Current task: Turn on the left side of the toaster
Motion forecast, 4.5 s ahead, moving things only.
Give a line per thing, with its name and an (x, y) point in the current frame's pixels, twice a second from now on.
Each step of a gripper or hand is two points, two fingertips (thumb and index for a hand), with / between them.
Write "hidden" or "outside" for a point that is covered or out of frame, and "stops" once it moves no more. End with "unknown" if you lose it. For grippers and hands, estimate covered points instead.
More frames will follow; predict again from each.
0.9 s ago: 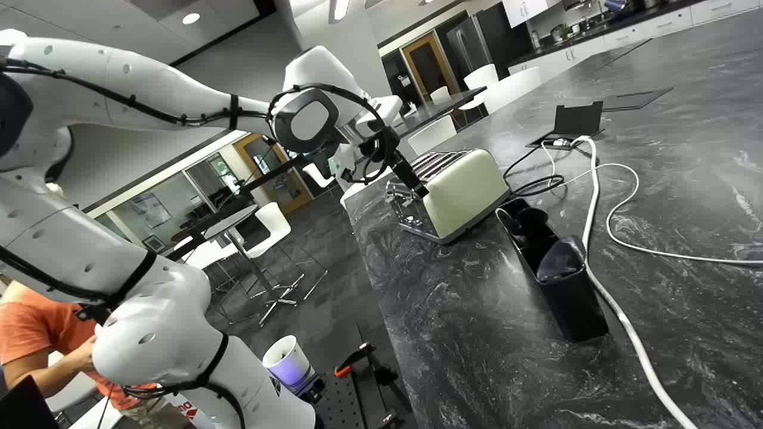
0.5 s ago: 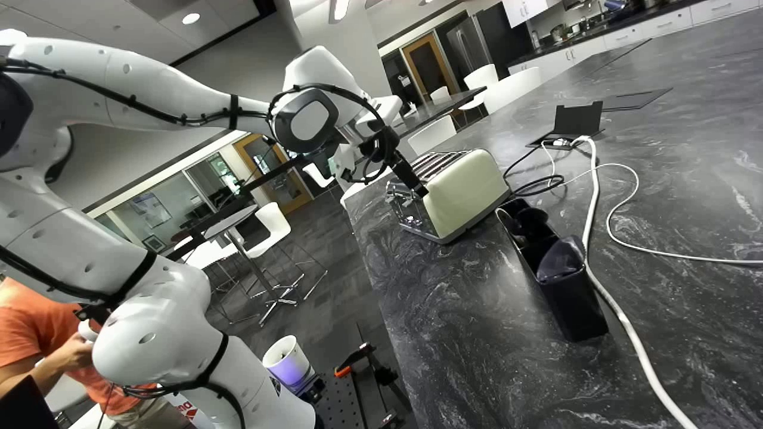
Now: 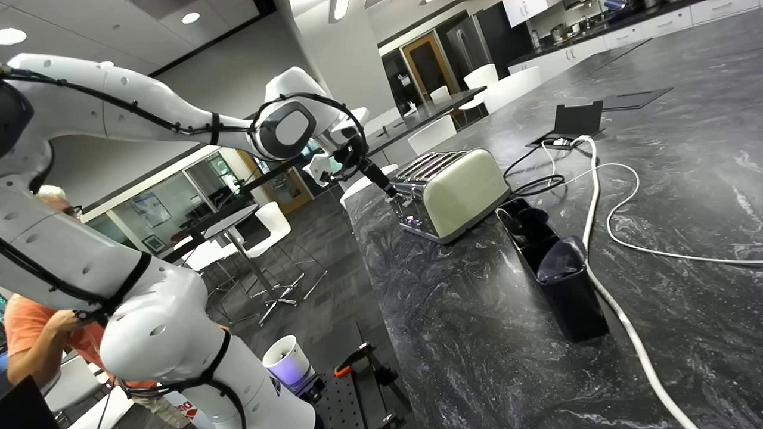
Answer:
toaster lever: (390, 199) (390, 199) (390, 199) (390, 199) (390, 199) (393, 204) (397, 211) (404, 219) stops
human hand: (76, 312)/(92, 317) outside outside outside outside outside outside outside (83, 305)/(99, 310) (54, 296)/(75, 301)
gripper: (395, 193)/(382, 184) (376, 192)/(370, 188) (378, 184)/(376, 183) (382, 192)/(382, 192) (386, 197)/(386, 197) (389, 201)/(389, 201) (395, 210)/(395, 210) (399, 212)/(398, 212) (399, 210)/(399, 210) (381, 208)/(381, 208)

